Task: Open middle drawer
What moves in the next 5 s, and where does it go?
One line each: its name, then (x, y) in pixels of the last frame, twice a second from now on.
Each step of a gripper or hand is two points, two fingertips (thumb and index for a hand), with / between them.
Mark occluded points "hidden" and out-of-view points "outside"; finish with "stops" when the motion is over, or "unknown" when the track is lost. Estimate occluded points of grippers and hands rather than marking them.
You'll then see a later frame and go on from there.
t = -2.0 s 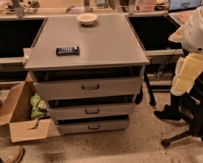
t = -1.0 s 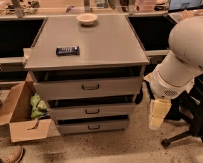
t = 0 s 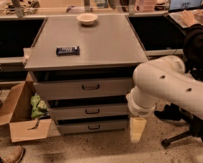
robot gripper: (127, 96)/(135, 141) (113, 101)/(121, 142) (108, 105)/(116, 141) (107, 107)/(115, 140) (108, 106)/(115, 137) (109, 104)/(115, 133) (109, 103)/(115, 132) (110, 99)/(115, 127) (110, 101)/(113, 121) (110, 102)/(111, 113) (110, 102)/(111, 111)
hand on the left: (192, 13)/(185, 10) (191, 14)/(183, 12) stops

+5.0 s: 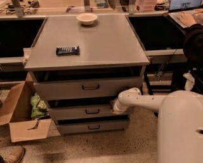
gray drawer with black handle: (91, 108) (91, 108) (91, 109) (91, 109) (91, 109) (91, 110) (91, 110) (91, 110) (91, 111) (91, 111) (92, 113)
robot gripper: (110, 102)/(111, 111) (111, 102)/(111, 111) (111, 103)/(112, 111) (111, 103)/(112, 112) (111, 103)/(112, 112) (111, 102)/(112, 117) (111, 98)/(115, 125) (111, 101)/(114, 124) (110, 104)/(113, 123) (110, 107)/(112, 120) (111, 110)/(112, 120)
hand on the right: (193, 14)/(195, 10) (196, 14)/(198, 10) (197, 15)/(199, 11) (197, 15)/(197, 11) (197, 15)/(198, 11) (197, 15)/(197, 12) (197, 16)/(197, 13) (195, 15)/(196, 12) (194, 15)/(195, 12) (193, 15)/(195, 12) (196, 16)/(197, 12)

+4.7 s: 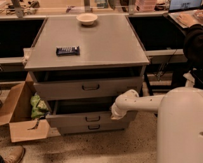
gray drawer with black handle: (91, 112) (92, 114) (92, 114) (92, 114) (92, 115) (92, 115) (92, 115) (92, 115) (92, 116) (92, 119) (92, 120)
robot gripper: (110, 109)/(111, 118) (111, 111)/(112, 121) (111, 113)/(113, 124) (112, 113)/(113, 126) (112, 113)/(114, 128) (112, 110)/(116, 132) (111, 108)/(118, 137) (110, 113)/(117, 140) (110, 116)/(115, 137) (111, 122)/(113, 133) (111, 124)/(114, 134)

